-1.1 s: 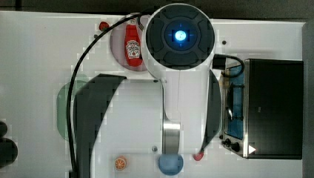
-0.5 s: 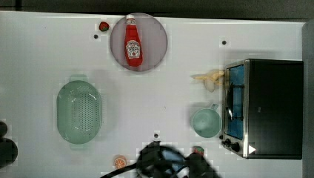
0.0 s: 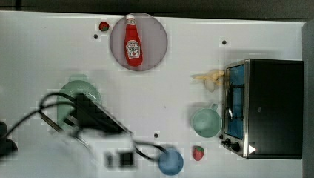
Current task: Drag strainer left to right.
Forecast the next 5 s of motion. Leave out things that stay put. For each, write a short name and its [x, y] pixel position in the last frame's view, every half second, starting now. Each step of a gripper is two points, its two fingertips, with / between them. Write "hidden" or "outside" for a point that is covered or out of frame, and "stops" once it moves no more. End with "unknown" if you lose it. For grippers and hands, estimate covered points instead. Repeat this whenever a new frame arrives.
green oval strainer: [79, 112] [79, 112] [79, 112] [79, 112] [79, 112] [81, 111] [90, 110] [104, 108] [124, 105] [144, 103] [158, 106]
gripper: [122, 138]/[94, 113] [77, 133]/[60, 114] [75, 129]/[68, 107] [78, 123]/[75, 102] [89, 125]/[88, 106] [89, 117]/[88, 97] [106, 118]/[106, 98] [118, 117]/[119, 97] [140, 111]/[141, 92] [157, 111]/[159, 91] [172, 112]/[172, 92]

